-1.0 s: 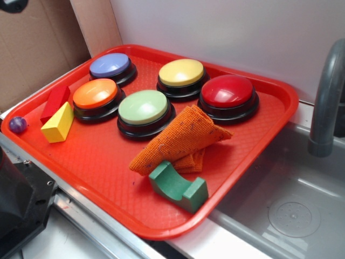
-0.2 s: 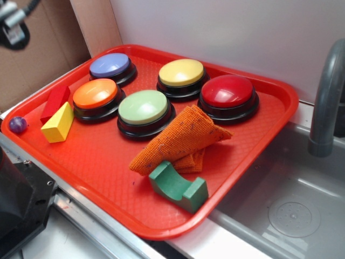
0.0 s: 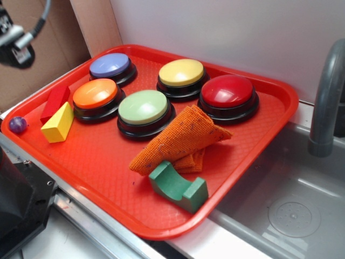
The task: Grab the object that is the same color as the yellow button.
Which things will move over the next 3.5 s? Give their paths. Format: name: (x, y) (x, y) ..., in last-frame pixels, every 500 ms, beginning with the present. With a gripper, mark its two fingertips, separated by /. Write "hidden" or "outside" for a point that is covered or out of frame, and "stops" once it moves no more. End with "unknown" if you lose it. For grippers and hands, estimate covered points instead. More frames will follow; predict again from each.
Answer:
yellow wedge block: (58, 124) (58, 124) (58, 124) (58, 124) (58, 124) (64, 108) (74, 82) (82, 61)
robot's right gripper: outside/(25, 64) (14, 91)/(47, 97) (30, 114)/(62, 121) (30, 120)/(62, 126) (43, 125)/(74, 130) (54, 132)/(74, 135) (54, 100)/(74, 102) (89, 64)/(110, 68)

